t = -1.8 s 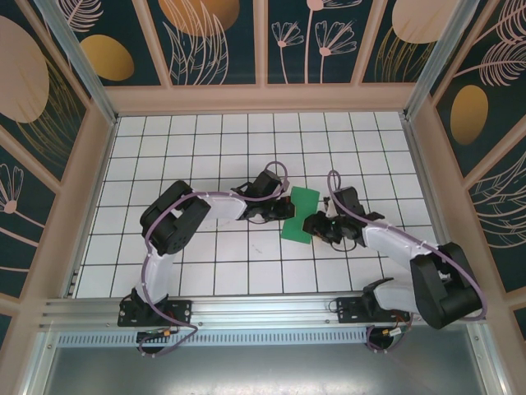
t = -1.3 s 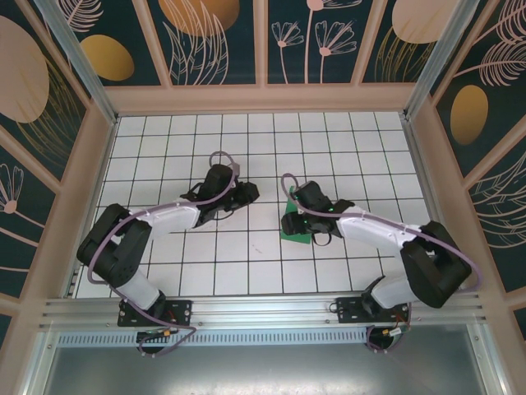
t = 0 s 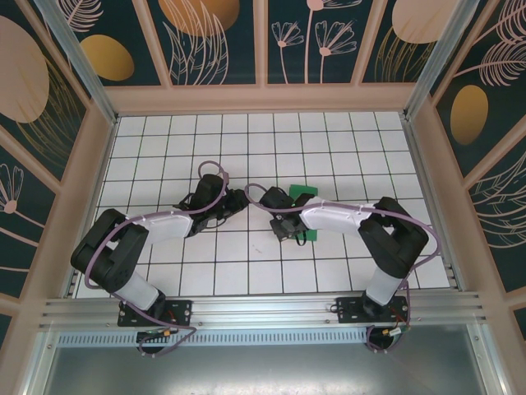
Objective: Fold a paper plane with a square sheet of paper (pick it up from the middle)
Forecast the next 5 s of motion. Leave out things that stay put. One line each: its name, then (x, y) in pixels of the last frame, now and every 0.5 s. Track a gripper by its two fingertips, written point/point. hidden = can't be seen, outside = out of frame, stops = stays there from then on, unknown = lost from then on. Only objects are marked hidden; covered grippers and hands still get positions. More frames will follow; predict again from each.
robot's right gripper: (286, 229)/(289, 228) (283, 230)/(296, 226) (285, 236)/(300, 231) (288, 234)/(296, 231) (287, 230)/(298, 229) (286, 231)/(297, 230) (286, 230)/(297, 230) (289, 229)/(297, 230) stops

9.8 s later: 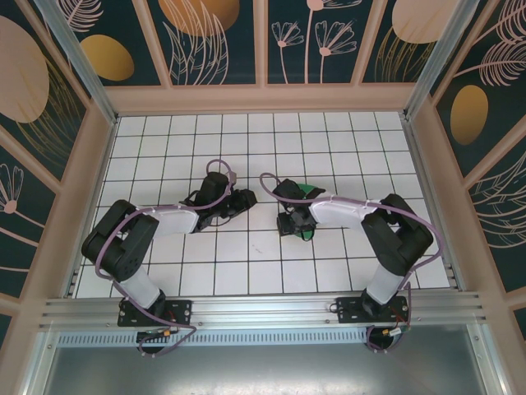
robot's left gripper: (249, 203)/(256, 199) (249, 203)/(256, 199) (252, 202)/(258, 198) (264, 205)/(270, 201) (264, 206)/(270, 202) (258, 205)/(265, 201) (258, 205)/(265, 201) (258, 205)/(265, 201) (260, 204)/(267, 200) (266, 208)/(272, 204) (275, 211)/(283, 206)

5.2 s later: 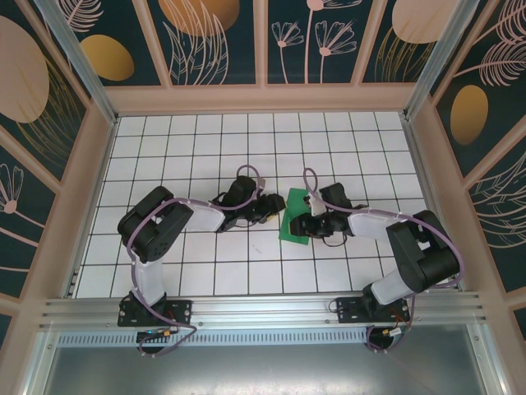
green folded paper sheet: (298, 216) (298, 216) (300, 215) (302, 213) (301, 212) (300, 211) (299, 210) (298, 208) (289, 217) (279, 223) (280, 222)
robot's left gripper: (278, 212)/(286, 206) (283, 212)/(290, 206) (288, 214)/(292, 210) (290, 211)/(290, 211) (290, 210)/(290, 209) (290, 209)/(291, 209) (290, 208)/(291, 208) (290, 208)/(290, 208) (269, 202)/(277, 196) (253, 196)/(260, 191) (265, 208)/(271, 205)
robot's right gripper: (290, 230)/(299, 232) (290, 230)/(299, 231) (290, 230)/(299, 231) (289, 225)/(300, 226) (283, 229)/(303, 223) (280, 229)/(301, 221) (290, 227)/(299, 223) (294, 223)/(294, 223) (282, 226)/(283, 226) (268, 232)/(268, 231) (280, 229)/(281, 229)

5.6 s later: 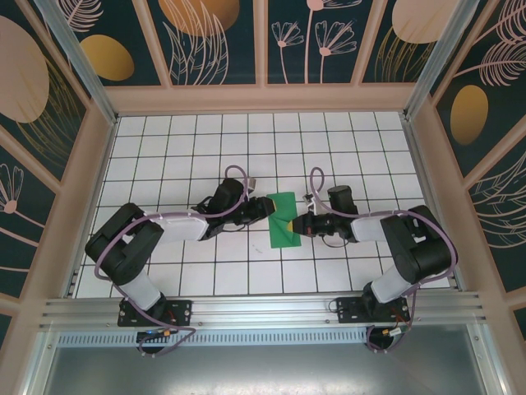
green folded paper sheet: (284, 220) (277, 219) (273, 218) (275, 218) (276, 217) stops
robot's left gripper: (269, 211)/(275, 208) (251, 204)/(256, 201) (256, 219)/(256, 219) (257, 231)/(258, 230) (260, 228)/(261, 228) (261, 228)/(261, 228) (261, 227)/(262, 227) (261, 228)/(262, 227) (262, 227)/(262, 227) (261, 227)/(262, 227) (264, 214)/(267, 213)
robot's right gripper: (288, 227)/(288, 227) (275, 222)/(275, 222) (268, 221)/(269, 221) (269, 221)/(270, 221) (275, 221)/(275, 221) (279, 220)/(280, 220) stops

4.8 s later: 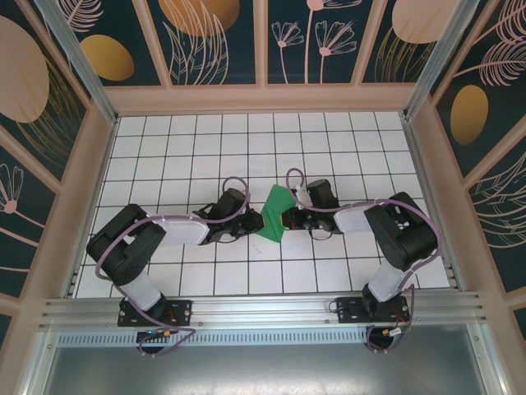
robot's left gripper: (259, 225)/(263, 224) (272, 213)/(274, 212) (275, 215)/(276, 215) (272, 218)/(273, 218) stops
robot's right gripper: (281, 220)/(282, 220) (281, 220)/(282, 220) (281, 219)/(282, 219) (281, 219)/(281, 219) (280, 217)/(281, 217) (284, 206)/(286, 206) (275, 230)/(276, 230) stops

